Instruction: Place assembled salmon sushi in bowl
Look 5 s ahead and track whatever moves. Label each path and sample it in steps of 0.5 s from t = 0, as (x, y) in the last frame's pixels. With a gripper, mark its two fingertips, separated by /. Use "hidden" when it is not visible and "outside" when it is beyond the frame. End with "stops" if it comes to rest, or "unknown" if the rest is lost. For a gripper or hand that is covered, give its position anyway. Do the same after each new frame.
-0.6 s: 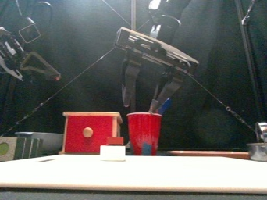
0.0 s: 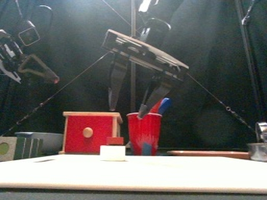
left gripper: (55, 82)/(58, 80) (54, 85)/(57, 83) (58, 92)/(63, 88) (83, 118)/(100, 102) (105, 134)/(131, 108) (114, 113)/(135, 86) (125, 82)/(139, 56) (133, 58)/(143, 30) (137, 47)/(145, 19) (131, 61)/(140, 34) (128, 62)/(137, 36)
right gripper: (112, 111)/(140, 118) (117, 108)/(147, 117) (129, 107)/(160, 115) (174, 109)/(197, 115) (209, 111)/(227, 116) (209, 111)/(227, 116) (209, 111)/(227, 116) (209, 111)/(226, 115) (208, 110)/(225, 115) (205, 109)/(223, 115) (202, 109)/(220, 116)

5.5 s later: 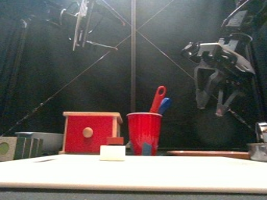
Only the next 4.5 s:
salmon sushi toy: (113, 150) (113, 150) (113, 150) (113, 150) (113, 150) (113, 150) (102, 143) (72, 112) (48, 95) (44, 116)
left gripper: (117, 49)/(124, 25) (115, 23)/(120, 0) (107, 49)/(118, 27) (99, 76)/(116, 55) (77, 127)/(107, 114) (97, 149)/(133, 142) (92, 143)/(118, 144) (67, 111)/(88, 113) (45, 93)/(60, 94) (40, 114)/(55, 112)
right gripper: (201, 109)/(219, 116) (197, 108)/(216, 116) (196, 109)/(215, 117) (195, 110)/(214, 119) (196, 114)/(215, 122) (199, 118)/(218, 125) (200, 119)/(218, 125) (200, 121)/(219, 127) (198, 123)/(217, 130) (195, 124)/(214, 131)

